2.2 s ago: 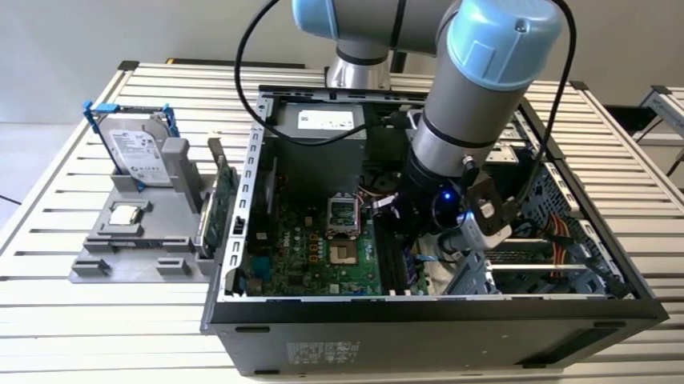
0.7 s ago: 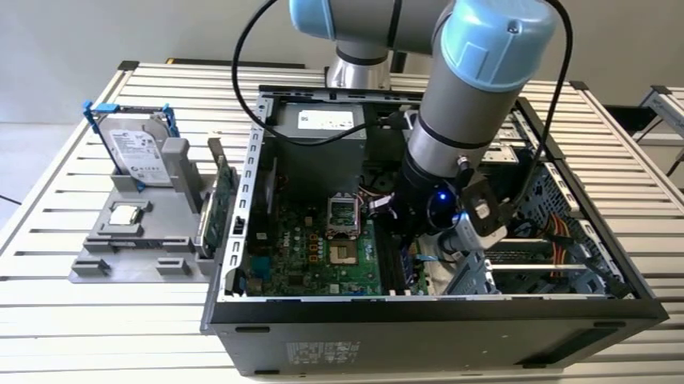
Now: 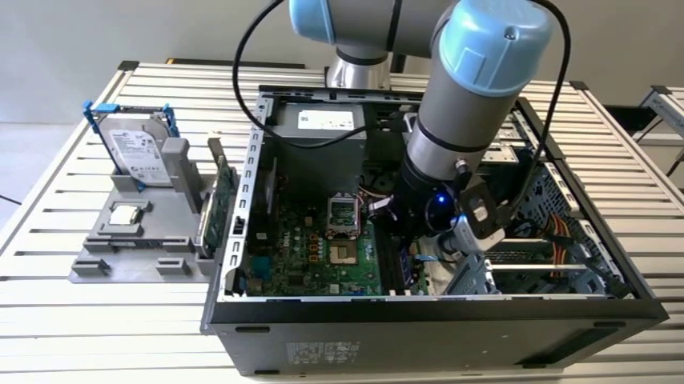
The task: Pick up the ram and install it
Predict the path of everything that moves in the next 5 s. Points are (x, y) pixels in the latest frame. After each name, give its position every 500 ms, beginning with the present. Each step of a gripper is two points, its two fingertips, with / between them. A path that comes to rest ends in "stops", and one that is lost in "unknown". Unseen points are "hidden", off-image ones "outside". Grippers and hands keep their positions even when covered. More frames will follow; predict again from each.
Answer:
gripper: (402, 246)/(402, 246) (402, 246)/(402, 246) (402, 246)/(402, 246) (432, 241)/(374, 241) (432, 241)/(374, 242) (432, 242)/(374, 242) (433, 240)/(375, 240) (435, 236)/(376, 236) (437, 232)/(377, 232) (439, 228)/(378, 227) (427, 229)/(390, 229)

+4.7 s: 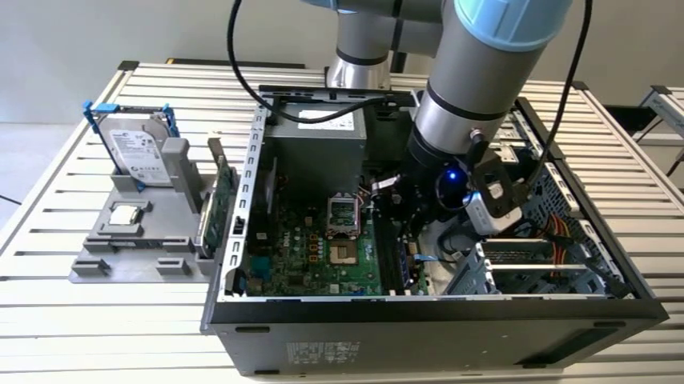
gripper: (440, 227)/(379, 227) (407, 232)/(407, 232) stops

